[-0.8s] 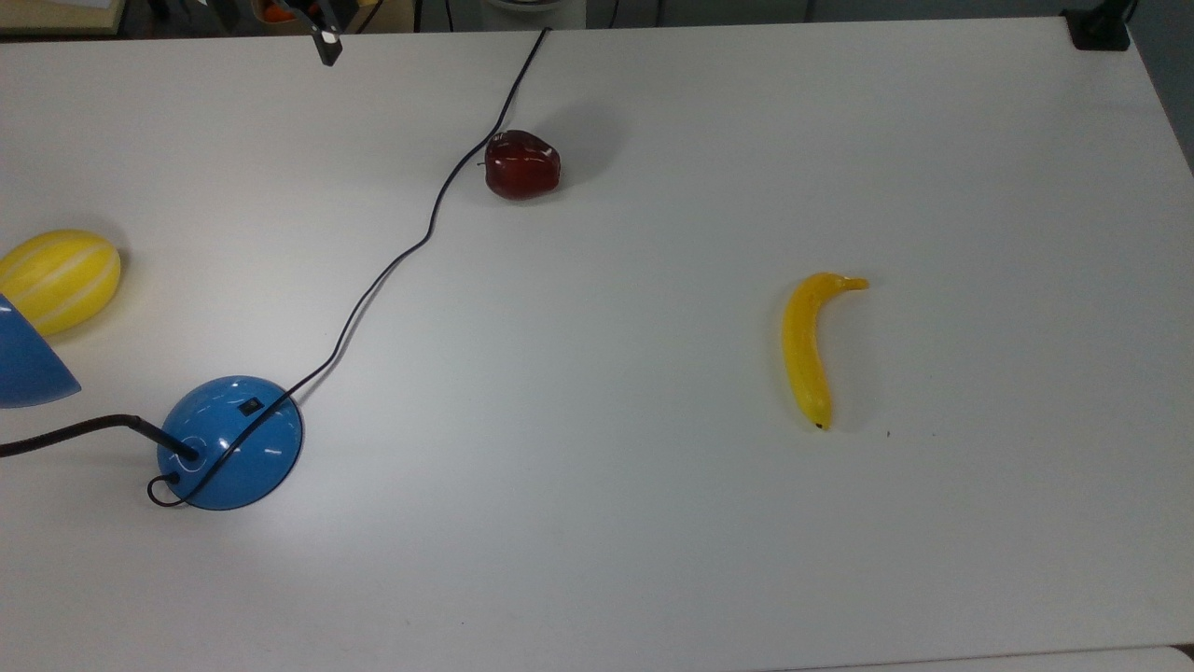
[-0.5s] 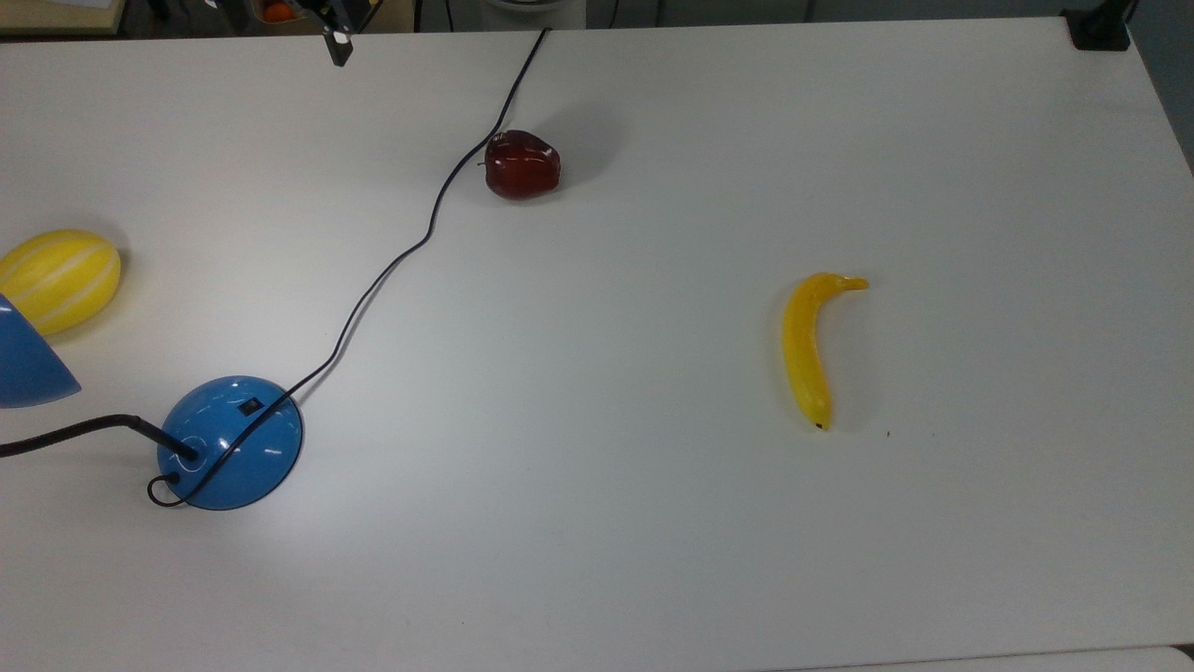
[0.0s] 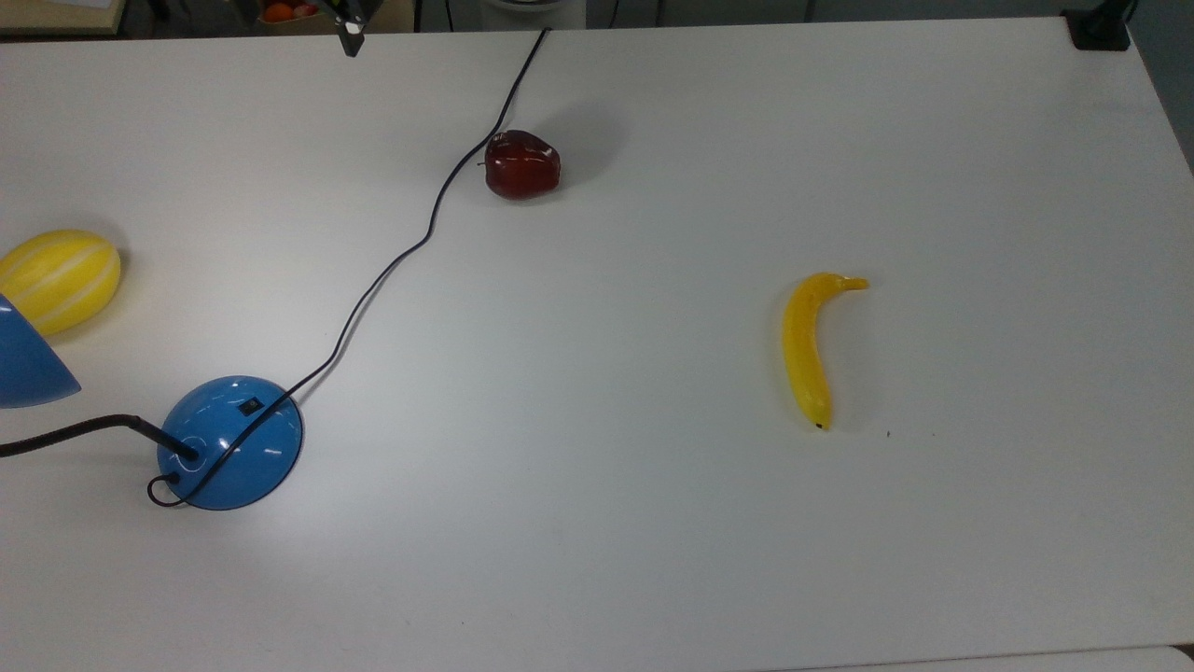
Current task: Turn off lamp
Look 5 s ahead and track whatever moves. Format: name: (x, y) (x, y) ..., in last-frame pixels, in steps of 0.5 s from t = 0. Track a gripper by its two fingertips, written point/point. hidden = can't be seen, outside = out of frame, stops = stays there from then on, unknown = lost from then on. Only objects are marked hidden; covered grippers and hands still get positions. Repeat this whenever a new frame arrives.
gripper: (254, 22)/(349, 49) (260, 24)/(355, 49) (294, 39)/(369, 56) (327, 99)/(328, 99) (278, 195)/(279, 195) (241, 286)/(241, 287) (224, 339)/(224, 339) (226, 367)/(227, 368) (228, 391)/(228, 391) (238, 396)/(239, 396) (241, 398)/(242, 398)

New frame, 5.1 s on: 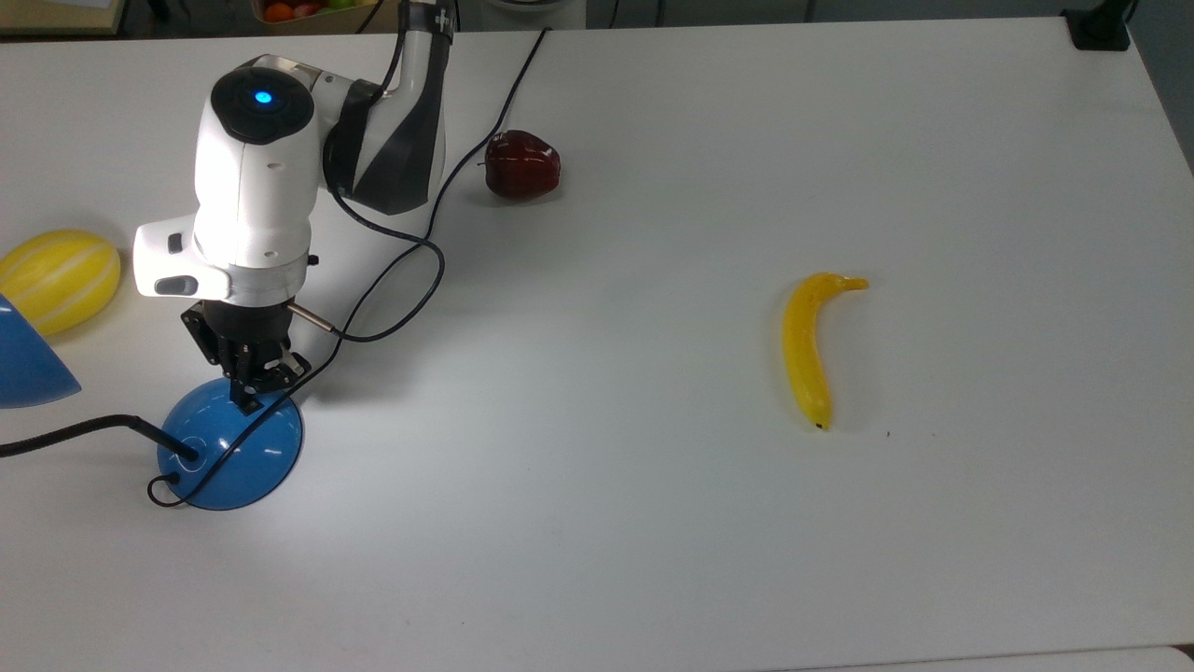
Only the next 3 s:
gripper: (241, 398)/(242, 398) (244, 397)/(244, 398) (245, 397)/(245, 397) (247, 395)/(248, 395) (291, 387)/(292, 387) (298, 369)/(299, 369) (362, 198)/(385, 208)

